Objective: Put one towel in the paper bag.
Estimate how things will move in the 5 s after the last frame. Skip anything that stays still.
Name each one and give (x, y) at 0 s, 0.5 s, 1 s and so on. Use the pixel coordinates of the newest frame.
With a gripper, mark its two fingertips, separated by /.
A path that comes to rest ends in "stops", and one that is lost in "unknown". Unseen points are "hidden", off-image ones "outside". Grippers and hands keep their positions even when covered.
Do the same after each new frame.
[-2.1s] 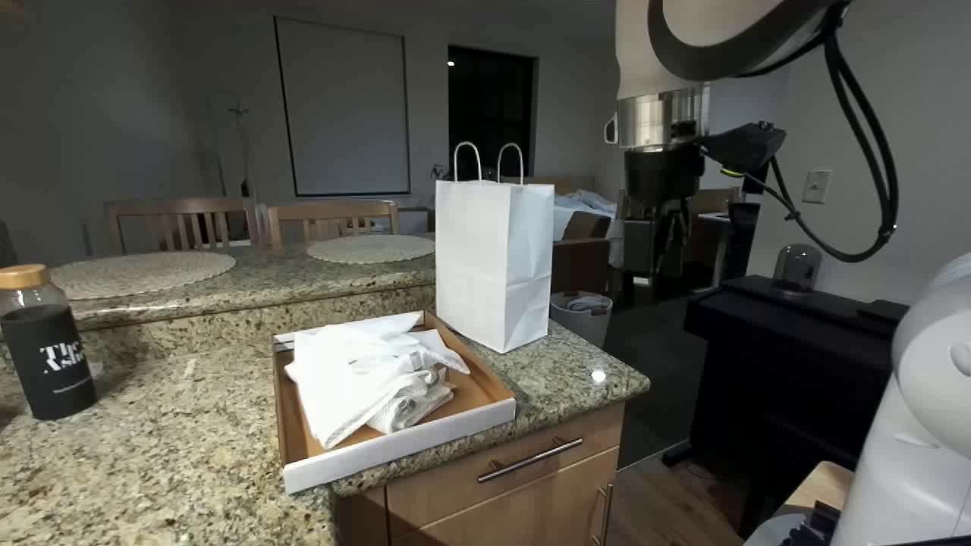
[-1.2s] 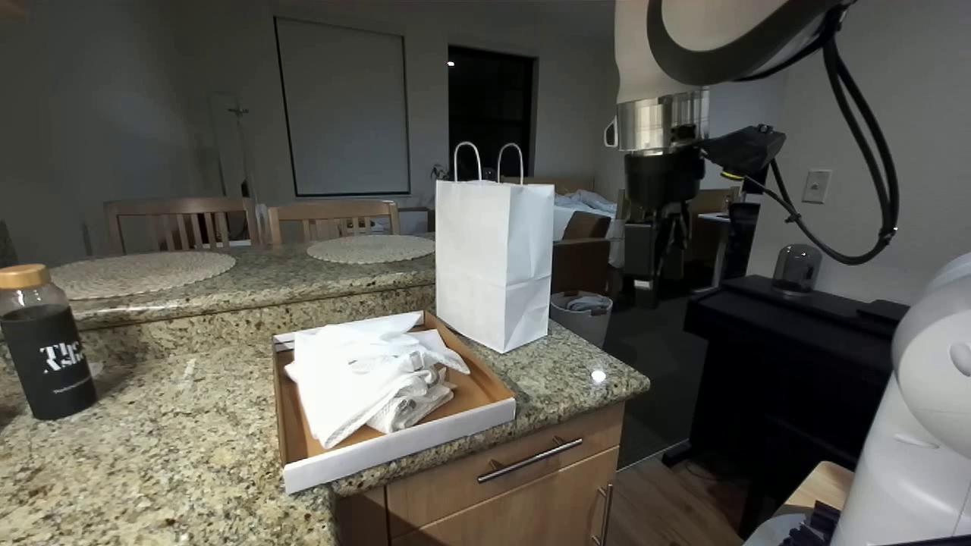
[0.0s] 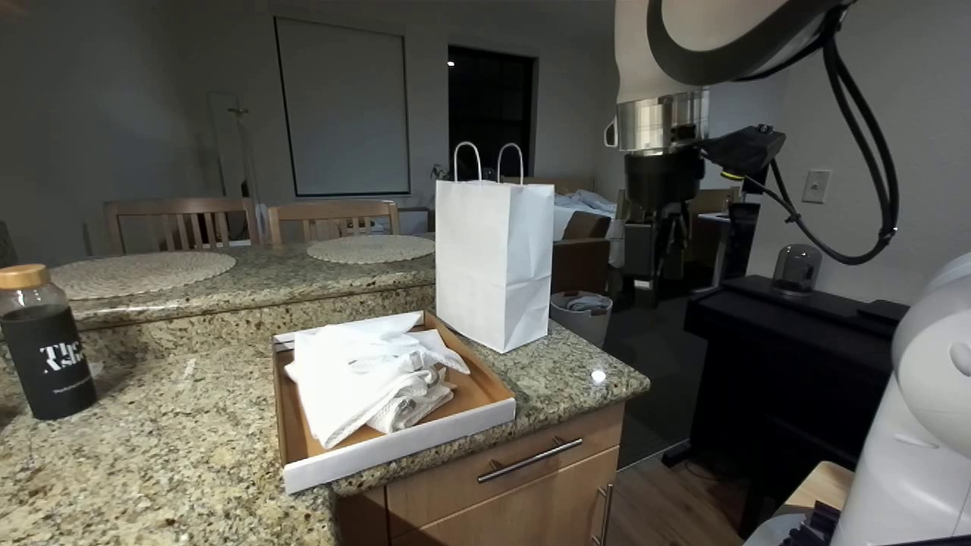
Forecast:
gripper: (674, 279)/(649, 306) (674, 279)/(649, 306) (651, 270)/(626, 301) (554, 229)/(527, 263) (504, 208)/(470, 240) (458, 212)/(420, 239) (393, 260)/(352, 284) (369, 321)/(331, 348) (368, 343)/(333, 375) (385, 348)/(360, 375) (387, 354)/(378, 364)

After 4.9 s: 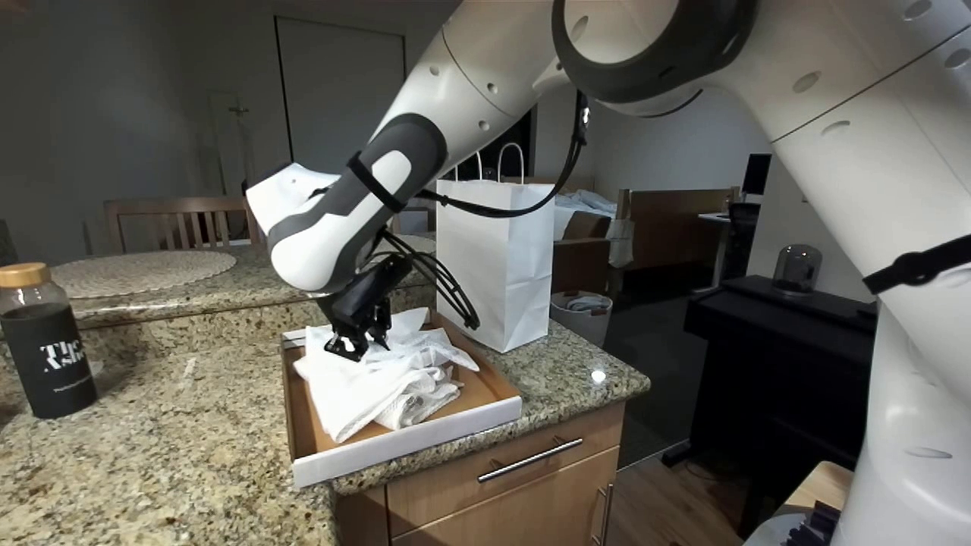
white paper towel: (372, 341) (370, 332) (367, 323) (371, 299) (400, 216) (428, 133) (457, 77) (489, 91) (520, 105) (524, 123) (523, 143)
gripper: (386, 354)/(376, 366) (388, 357)/(386, 360) (374, 343)/(371, 346) (367, 292)/(364, 293) (373, 224)/(371, 222) (404, 102)/(401, 98) (493, 11)/(492, 7) (561, 9)/(560, 6) (541, 75)/(539, 73) (528, 105)/(526, 104) (529, 129)/(527, 128)

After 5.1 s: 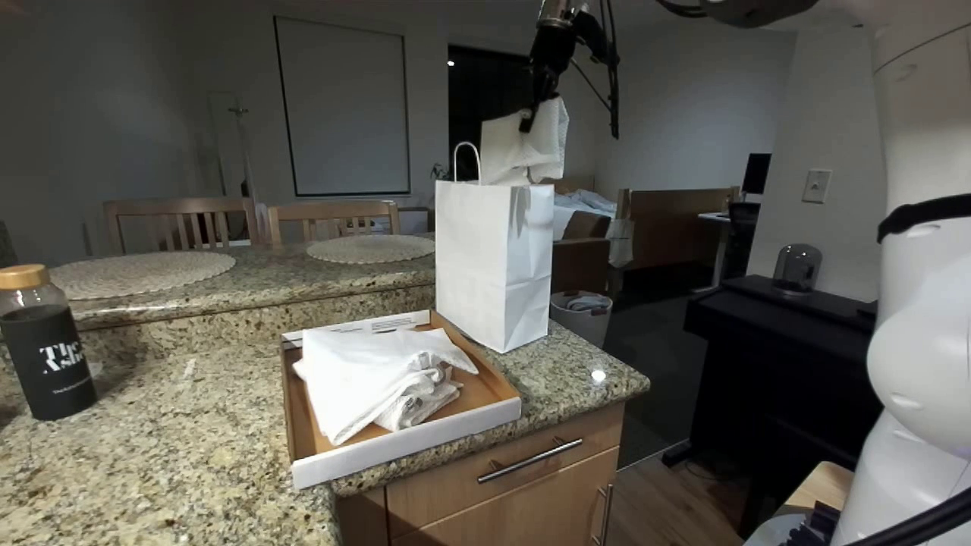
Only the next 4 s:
gripper: (527, 134)/(525, 133) (526, 156)/(525, 156) (542, 145)/(531, 142) (554, 109)/(528, 100) (555, 59)/(528, 44) (503, 13)/outside (387, 32)/(350, 10) (352, 128)/(308, 116) (376, 234)/(327, 232)

